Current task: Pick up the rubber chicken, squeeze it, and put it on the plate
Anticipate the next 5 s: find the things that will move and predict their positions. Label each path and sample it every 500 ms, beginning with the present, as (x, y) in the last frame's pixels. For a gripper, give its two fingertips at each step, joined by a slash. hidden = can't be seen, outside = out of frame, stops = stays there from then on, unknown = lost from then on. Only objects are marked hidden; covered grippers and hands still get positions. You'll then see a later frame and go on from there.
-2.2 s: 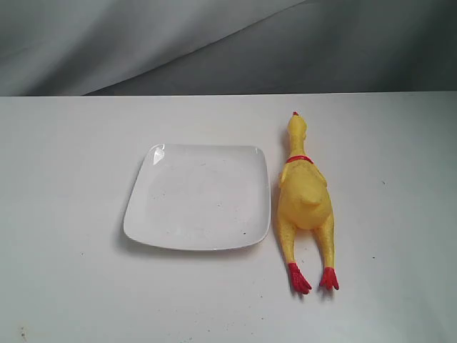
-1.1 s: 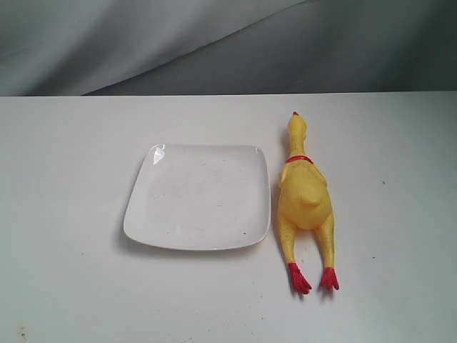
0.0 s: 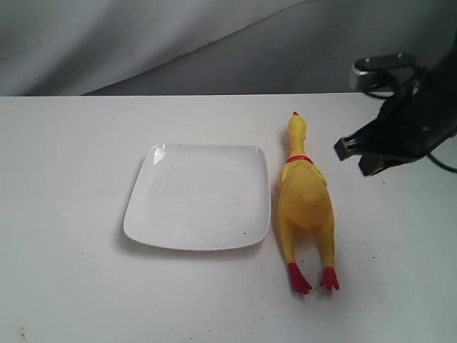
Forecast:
yellow rubber chicken: (305, 200) (304, 199) (302, 192) (292, 189) (278, 191) (264, 193) (254, 188) (250, 183) (255, 190) (264, 200) (263, 201)
robot's left gripper: outside outside outside outside outside outside outside (115, 85)/(125, 199) (224, 123)/(233, 220) (244, 168)/(246, 200) (244, 169)/(247, 201)
robot's right gripper: (369, 168)/(369, 168) (322, 239)/(354, 226) (323, 237)/(336, 232) (382, 154)/(390, 148) (353, 207)/(358, 198) (341, 224)/(345, 214) (333, 214)/(338, 205) (325, 214)/(330, 205) (322, 215)/(327, 206) (329, 222)/(333, 213) (329, 222)/(333, 213)

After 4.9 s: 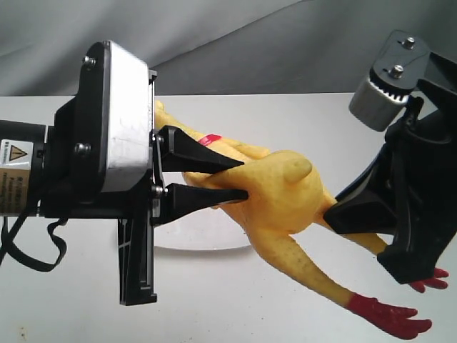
yellow rubber chicken: (264, 199) (257, 209) (263, 202) (257, 208) (263, 202) (256, 209) (258, 200) (234, 167) (215, 145) (220, 185) (222, 188)
robot's left gripper: (244, 171)/(246, 199) (233, 128)/(250, 227) (244, 173)/(248, 202) (230, 129)/(251, 222) (244, 176)/(248, 198) (231, 126)/(252, 230) (248, 186)/(250, 203) (204, 79)/(238, 201) outside outside outside
robot's right gripper: (329, 222)/(333, 213) (330, 224)/(334, 216) (330, 223)/(333, 214) (330, 224)/(334, 216) (330, 223)/(334, 215) (330, 225)/(333, 216) (329, 223)/(333, 215) (307, 177)/(312, 170) (258, 164)/(263, 160) (246, 203)/(267, 186) (334, 55)/(334, 55)

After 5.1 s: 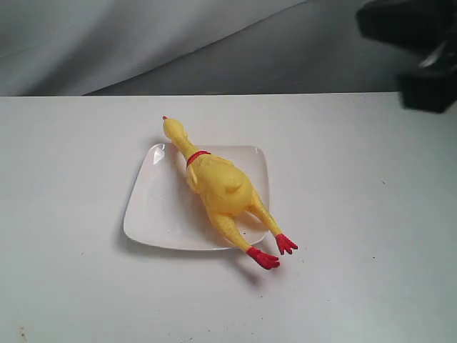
robot's right gripper: (376, 9)/(376, 9) outside outside outside outside outside stops

